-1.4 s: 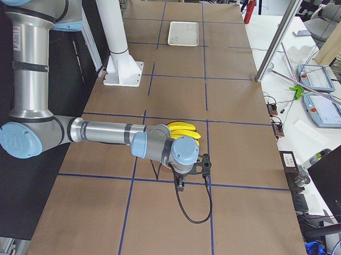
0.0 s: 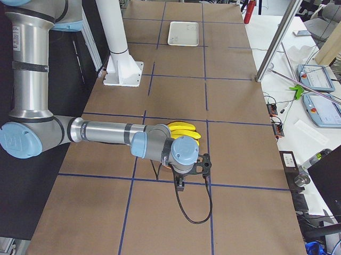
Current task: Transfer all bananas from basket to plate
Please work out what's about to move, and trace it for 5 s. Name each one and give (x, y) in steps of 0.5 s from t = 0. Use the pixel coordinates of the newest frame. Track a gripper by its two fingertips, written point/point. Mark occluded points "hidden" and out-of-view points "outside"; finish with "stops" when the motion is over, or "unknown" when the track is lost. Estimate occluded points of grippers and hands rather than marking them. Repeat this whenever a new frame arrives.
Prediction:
curved yellow banana: (180, 126) hidden hidden hidden (180, 126) (180, 126) (180, 126) (180, 126) (180, 126) (180, 126) (181, 119)
robot's left gripper: outside outside outside outside outside/(197, 2) (198, 3)/(198, 7) (197, 11)/(197, 14) (198, 15)/(199, 17) (198, 16)/(199, 19) stops
robot's right gripper: (180, 164)/(180, 184) (182, 162)/(181, 182) (187, 157)/(187, 177) (195, 142)/(197, 161) (193, 114)/(194, 130) (184, 108)/(185, 121) (177, 114)/(180, 126) (174, 118)/(176, 129) (173, 120)/(175, 130) (173, 123)/(175, 128) (173, 117)/(175, 122)

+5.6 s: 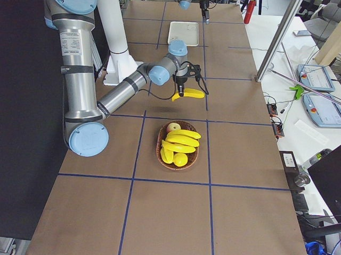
curved yellow banana: (188, 94) (187, 79) (186, 65) (186, 61) (187, 57) (187, 56) (186, 55) (188, 54) (194, 49) (196, 35) (193, 27)
robot's left gripper: (205, 23)/(207, 26) (206, 35)/(211, 35) (204, 41)/(209, 38) (195, 48)/(199, 45) (190, 53)/(194, 50) (186, 57)/(191, 54) (187, 59)/(190, 57) (188, 59)/(190, 58) (197, 53)/(199, 53) (202, 38)/(203, 38) (194, 26)/(195, 27)
robot's right gripper: (181, 90)/(182, 96) (181, 75)/(181, 81) (178, 63)/(178, 68) (178, 56)/(179, 61) (179, 54)/(179, 60) (178, 52)/(178, 58) (178, 52)/(178, 58) (177, 49)/(178, 59) (179, 45)/(179, 59) (181, 52)/(181, 66) (184, 61)/(183, 75)

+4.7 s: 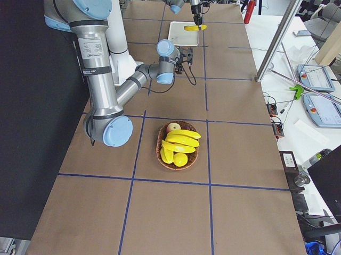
curved yellow banana: (195, 28) (192, 27) (189, 27) (186, 27) stops
thick yellow banana: (182, 140) (182, 140) (182, 140) (182, 140) (182, 140) (182, 140) (182, 140) (182, 140) (183, 140) (184, 140) (183, 132)
robot's left gripper: (198, 30)/(200, 31) (191, 25)/(192, 26) (190, 24)/(191, 26) (190, 22)/(192, 26) (191, 23)/(193, 27) stops
robot's right gripper: (183, 57)/(182, 71) (185, 64)/(184, 77) (185, 65)/(184, 79) (188, 68)/(186, 82) (188, 92)/(189, 106) (176, 120)/(177, 135) (174, 129)/(174, 142) (174, 130)/(174, 141) (173, 134)/(173, 145) (174, 137)/(174, 143) (175, 132)/(175, 138)

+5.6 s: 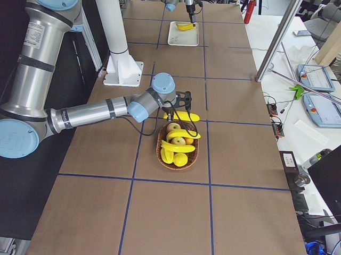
thick yellow banana: (182, 116) (191, 89) (192, 72) (187, 63) (183, 53) (183, 50) (184, 49) (185, 48) (188, 42) (186, 32) (185, 28)
robot's left gripper: (192, 24)/(194, 28) (194, 29)/(197, 32) (198, 37)/(203, 36) (191, 43)/(197, 40) (184, 49)/(190, 45) (181, 54)/(186, 50) (182, 54)/(184, 53) (187, 53)/(189, 52) (195, 47)/(197, 47) (188, 34)/(190, 35) (186, 27)/(187, 29)
robot's right gripper: (172, 112)/(172, 118) (183, 89)/(183, 95) (181, 61)/(181, 66) (174, 49)/(174, 54) (172, 48)/(172, 53) (172, 47)/(172, 52) (172, 45)/(172, 52) (170, 40)/(170, 54) (168, 50)/(167, 64) (172, 72)/(171, 86) (178, 89)/(178, 103)

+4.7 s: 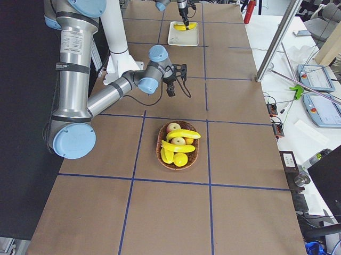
long yellow banana: (178, 148) (178, 148) (178, 148) (178, 148) (178, 148) (178, 148) (178, 148) (180, 146) (181, 144) (186, 134) (196, 113)
robot's left gripper: (187, 30)/(188, 31) (187, 28)/(187, 29) (187, 27)/(188, 30) (189, 28)/(191, 32) (191, 31)/(193, 35) stops
robot's right gripper: (174, 81)/(174, 94) (182, 95)/(182, 109) (185, 105)/(186, 120) (183, 120)/(185, 135) (176, 138)/(175, 153) (176, 137)/(173, 153) (172, 136)/(169, 152) (170, 139)/(168, 152) (170, 142)/(169, 149) (173, 135)/(172, 141) (183, 114)/(183, 120)

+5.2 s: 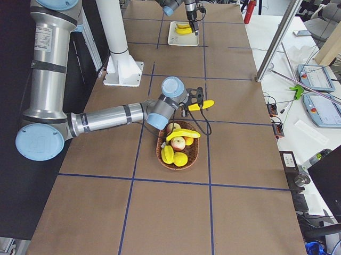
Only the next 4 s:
long yellow banana: (199, 106) (198, 83) (194, 68) (191, 61) (191, 60) (190, 58) (191, 54) (193, 48) (194, 42)
robot's left gripper: (193, 34)/(197, 36) (194, 39)/(199, 39) (196, 45)/(202, 44) (198, 53)/(205, 52) (193, 59)/(200, 58) (191, 61)/(195, 60) (193, 61)/(194, 61) (194, 60)/(196, 60) (198, 49)/(200, 50)
robot's right gripper: (187, 104)/(188, 111) (190, 79)/(190, 85) (184, 66)/(184, 71) (181, 60)/(181, 64) (180, 58)/(180, 63) (180, 57)/(180, 62) (180, 55)/(180, 62) (178, 49)/(178, 62) (174, 49)/(174, 62)

